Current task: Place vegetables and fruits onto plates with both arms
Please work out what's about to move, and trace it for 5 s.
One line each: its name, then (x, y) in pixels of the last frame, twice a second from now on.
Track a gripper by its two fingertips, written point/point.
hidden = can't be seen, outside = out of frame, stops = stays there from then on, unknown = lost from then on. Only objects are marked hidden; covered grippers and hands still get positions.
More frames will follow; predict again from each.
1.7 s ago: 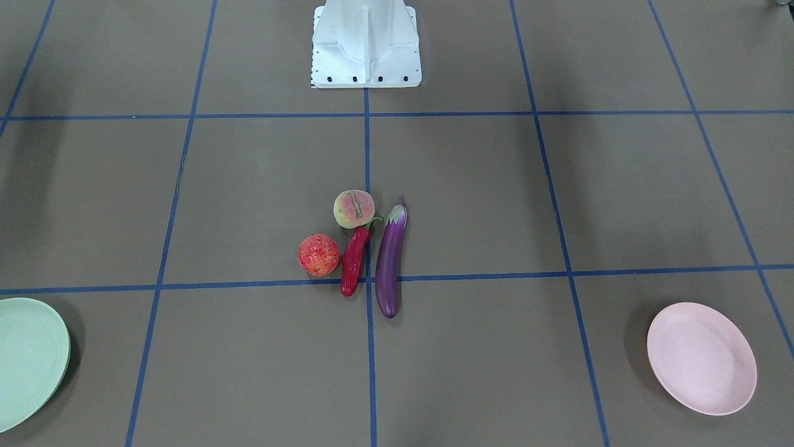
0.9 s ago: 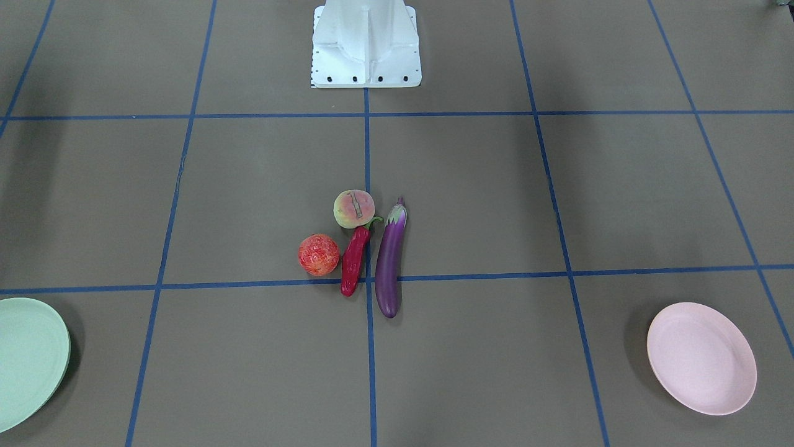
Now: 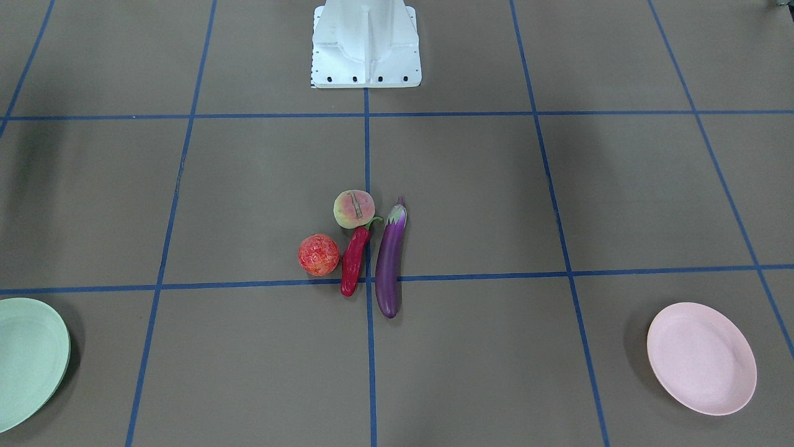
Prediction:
red pomegranate: (319, 255) (319, 255) (319, 255) (319, 255) (319, 255) (319, 255) (313, 259) (300, 267) (221, 287) (109, 313) (7, 336)
robot's right gripper: outside (18, 210)/outside (169, 232)/(118, 254) (277, 230)/(226, 244) (334, 243)/(286, 251) (339, 248)/(293, 256) (341, 254)/(298, 262) (332, 260)/(293, 268) (242, 293)/(196, 307) (90, 309)/(39, 329) (31, 327)/outside

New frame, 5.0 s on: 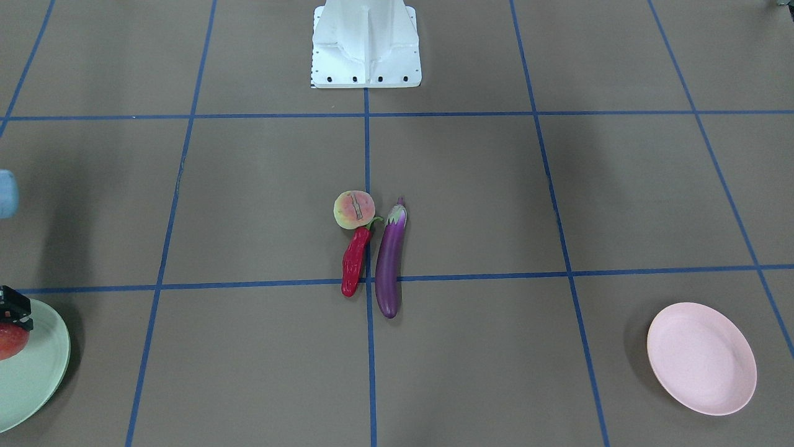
red pomegranate: (6, 337) (12, 331) (17, 326) (22, 320) stops
peach: (354, 209) (354, 209) (354, 209) (354, 209) (354, 209) (354, 209) (355, 209) (346, 212) (321, 222) (141, 295) (27, 350)
robot's right gripper: (32, 326)/outside (40, 332)/outside (131, 300)/(79, 308) (277, 238)/(225, 243) (359, 193)/(313, 200) (371, 189)/(328, 196) (370, 201)/(329, 209) (376, 208)/(338, 217) (346, 217)/(303, 226) (183, 276)/(127, 296) (18, 352)/outside

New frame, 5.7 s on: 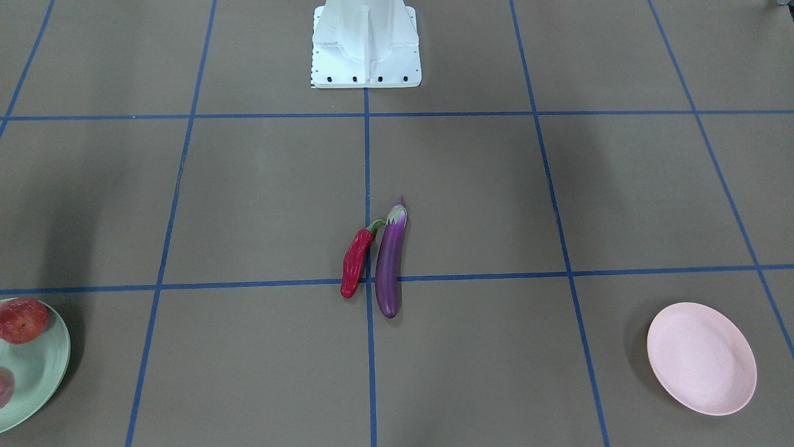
peach: (1, 387) (0, 397) (0, 403) stops
purple eggplant: (390, 260) (390, 260) (390, 260) (390, 260) (390, 260) (390, 260) (390, 260) (390, 260) (397, 270) (404, 281) (420, 293)
robot's left gripper: outside outside outside outside/(742, 219) (612, 250)/(562, 237) (488, 237)/(442, 229) (431, 224)/(387, 220) (415, 226)/(378, 223) (406, 229)/(379, 227) (402, 232)/(385, 231) (428, 254)/(411, 252)

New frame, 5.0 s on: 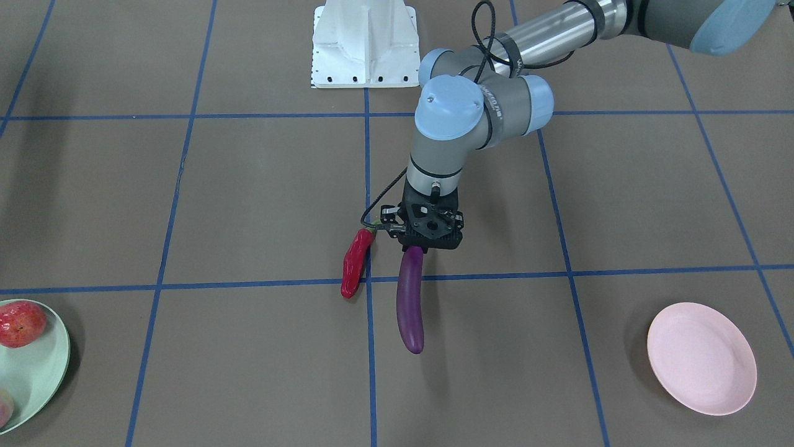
purple eggplant: (411, 291) (520, 319) (630, 348) (731, 374) (701, 364) stops
red chili pepper: (356, 258) (356, 258) (356, 258) (356, 258) (356, 258) (356, 258) (356, 258) (356, 258) (357, 260) (408, 284) (498, 327)
robot's left gripper: (422, 250)/(404, 248) (535, 295)/(516, 292) (694, 333)/(674, 328) (750, 332)/(727, 327) (763, 336)/(704, 322) (593, 319)/(541, 310) (425, 275)/(378, 271) (382, 253)/(338, 250) (365, 253)/(345, 252) (366, 261)/(351, 260) (452, 307)/(436, 305)

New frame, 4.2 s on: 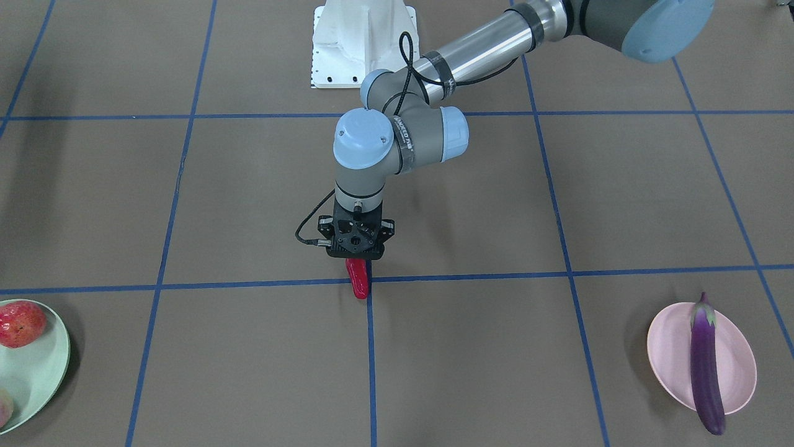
red chili pepper: (357, 261) (448, 303) (539, 345) (655, 357) (688, 356) (682, 353) stops
robot's left gripper: (360, 253)/(346, 252) (385, 278)/(370, 276) (528, 328)/(511, 325) (680, 347)/(662, 341) (716, 343)/(686, 335) (748, 337)/(687, 321) outside/(766, 268) outside outside outside outside

